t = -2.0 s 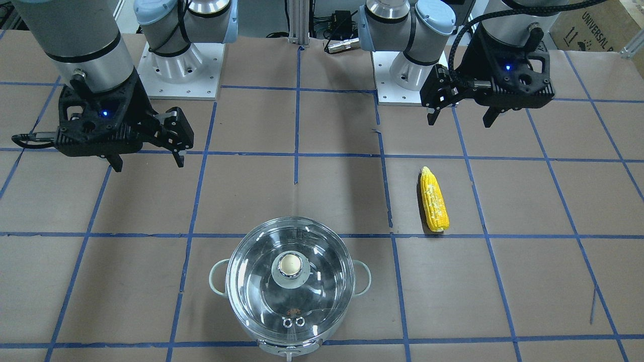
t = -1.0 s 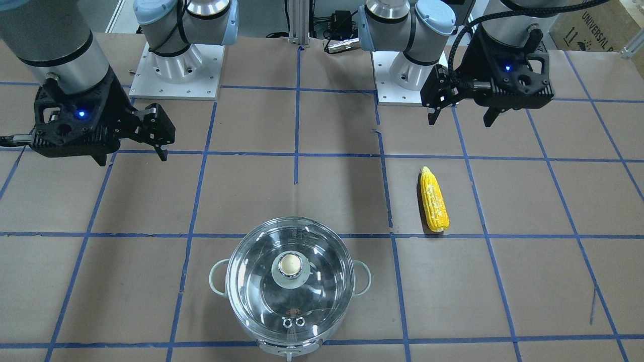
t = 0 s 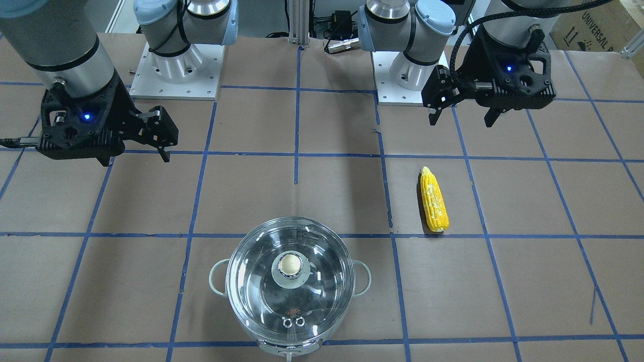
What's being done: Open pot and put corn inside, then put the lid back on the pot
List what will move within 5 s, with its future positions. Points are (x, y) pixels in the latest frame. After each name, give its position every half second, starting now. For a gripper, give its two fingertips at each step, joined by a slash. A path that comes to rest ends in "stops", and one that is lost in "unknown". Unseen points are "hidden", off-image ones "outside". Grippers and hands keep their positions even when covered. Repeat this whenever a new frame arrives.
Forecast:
robot's right gripper: (167, 160)/(111, 164) (167, 159)/(111, 163) (167, 160)/(112, 163) (196, 167)/(141, 172) (225, 194)/(170, 198) (258, 233)/(206, 240) (281, 258)/(232, 267) (300, 270)/(251, 281) (306, 272)/(259, 283) (303, 274)/(261, 284) (295, 278)/(270, 284)

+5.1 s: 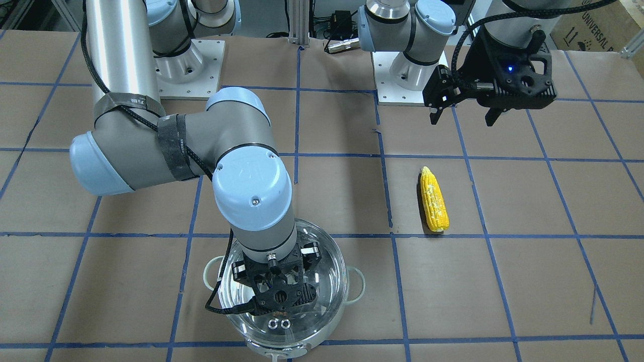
glass pot lid: (284, 281) (284, 281) (284, 281) (284, 281) (278, 279) (271, 275) (246, 252) (201, 208) (157, 164) stops
robot's left gripper: (485, 123)/(435, 121) (486, 123)/(435, 121) (488, 122)/(437, 120) (498, 122)/(448, 121) (500, 121)/(450, 121) (499, 124)/(451, 124) (496, 161)/(450, 160) (486, 203)/(446, 199) (473, 210)/(438, 208) (458, 210)/(425, 208) (452, 211)/(423, 209)
robot's right gripper: (295, 278)/(271, 284) (295, 279)/(272, 285) (298, 277)/(269, 285) (295, 276)/(270, 282) (297, 273)/(272, 280) (294, 270)/(269, 277) (250, 257)/(221, 265) (170, 210)/(137, 218) (167, 147)/(136, 152) (173, 134)/(142, 139) (172, 150)/(143, 155)

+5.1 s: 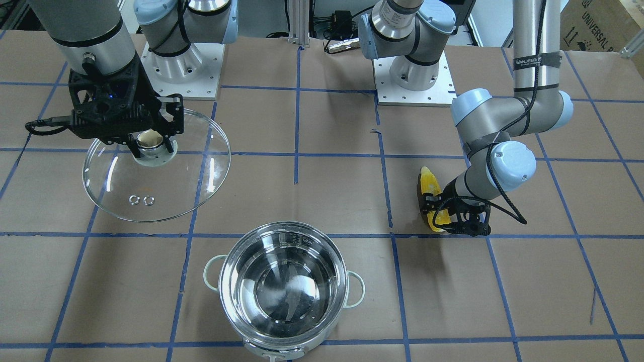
glass pot lid: (157, 164) (154, 153) (153, 143) (153, 137) (152, 132) (154, 132) (155, 133) (195, 168) (238, 207) (280, 245) (282, 260)
yellow corn cob: (434, 200) (439, 203) (409, 221) (349, 251) (301, 277) (295, 286) (289, 296) stops
robot's left gripper: (450, 211)/(424, 209) (450, 214)/(435, 213) (440, 222)/(430, 221) (374, 260)/(362, 258) (307, 298)/(294, 297) (307, 297)/(277, 295) (353, 280)/(303, 273) (420, 217)/(371, 208) (483, 154)/(432, 151) (482, 135)/(431, 134) (477, 140)/(428, 140)
robot's right gripper: (171, 151)/(142, 155) (169, 140)/(140, 144) (166, 127)/(137, 131) (167, 123)/(138, 127) (166, 119)/(137, 123) (167, 119)/(138, 123) (169, 120)/(140, 124) (182, 136)/(153, 139) (246, 178)/(218, 181) (295, 232)/(268, 234) (304, 260)/(278, 263)

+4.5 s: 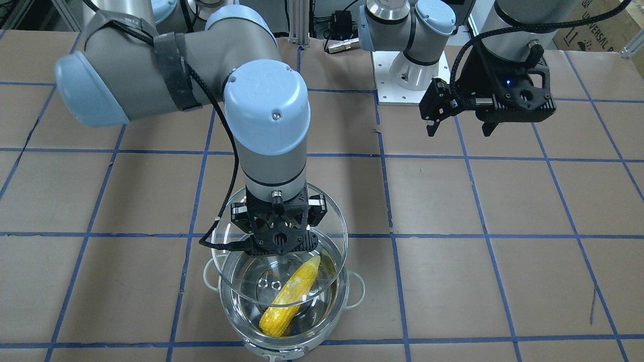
glass pot lid: (280, 244) (282, 260) (285, 276) (285, 281) stops
robot's right gripper: (294, 231)/(267, 234) (304, 260)/(278, 263) (302, 272)/(276, 274) (298, 275)/(273, 278) (299, 276)/(274, 279) (299, 276)/(272, 279) (289, 274)/(239, 278) (192, 244)/(133, 253) (173, 141)/(117, 149) (168, 110)/(111, 115) (170, 106)/(114, 112)

